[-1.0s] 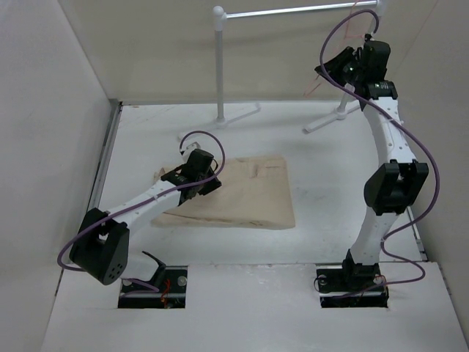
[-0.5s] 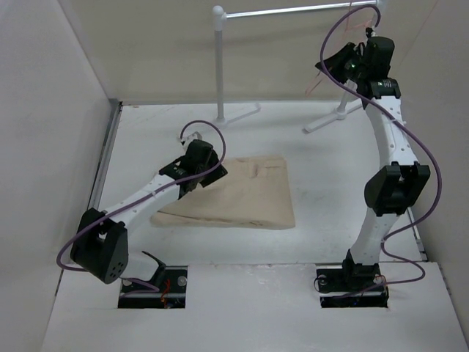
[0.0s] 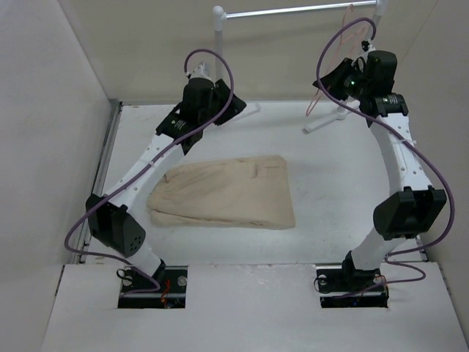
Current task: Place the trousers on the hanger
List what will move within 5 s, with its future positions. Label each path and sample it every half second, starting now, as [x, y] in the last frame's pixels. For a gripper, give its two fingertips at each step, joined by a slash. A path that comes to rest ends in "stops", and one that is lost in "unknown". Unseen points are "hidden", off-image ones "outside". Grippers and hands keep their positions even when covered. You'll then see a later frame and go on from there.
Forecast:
beige folded trousers: [224, 193] [224, 193] [224, 193] [224, 193] [224, 193] [224, 193] [224, 193] [224, 193] [230, 191] [235, 191] [237, 191]
pink wire hanger: [338, 65] [317, 105] [304, 143] [306, 159] [295, 182] [295, 192] [295, 197] [291, 197] [274, 192] [241, 194] [235, 193]
robot's left gripper: [236, 110]/[245, 104] [283, 106]/[297, 103] [300, 129]/[312, 129] [306, 141]/[310, 141] [291, 163]/[294, 163] [283, 174]/[285, 173] [283, 187]/[285, 186] [277, 184]/[279, 184] [262, 182]/[264, 181] [221, 183]/[222, 182] [229, 179]/[231, 178]
robot's right gripper: [315, 83]/[315, 83] [299, 135]/[300, 135] [292, 161]/[292, 161] [295, 175]/[295, 175] [307, 182]/[313, 184] [299, 190]/[299, 190] [287, 181]/[292, 184] [284, 185]/[290, 189] [291, 178]/[291, 178] [300, 182]/[300, 182] [300, 183]/[301, 185]

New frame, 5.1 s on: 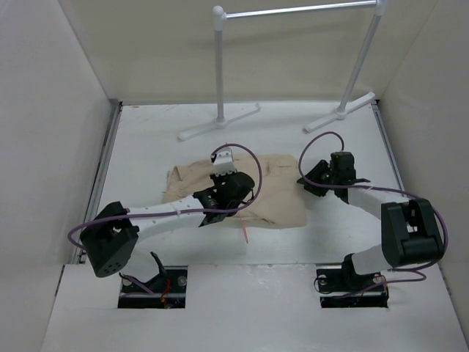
beige folded trousers: [237, 191] [245, 185] [246, 184] [248, 183] [260, 157] [292, 95] [316, 91] stops
pink wire hanger: [236, 192] [244, 180] [246, 179] [247, 173] [263, 138] [297, 71] [325, 60] stops
robot's left gripper: [231, 177]/[233, 176] [238, 162]/[240, 161] [239, 161]/[242, 161] [229, 154]/[252, 151] [192, 127]/[219, 116] [167, 171]/[192, 155] [176, 188]/[200, 173] [180, 188]/[204, 173] [179, 185]/[201, 169] [196, 180]/[220, 167] [210, 189]/[235, 179]
robot's right gripper: [298, 181]/[303, 186] [265, 181]/[273, 182] [237, 199]/[238, 199] [239, 189]/[239, 189] [253, 153]/[253, 153] [283, 75]/[283, 75] [307, 59]/[307, 59] [311, 64]/[312, 66] [312, 57]/[321, 73] [331, 125]/[345, 142] [331, 182]/[348, 199]

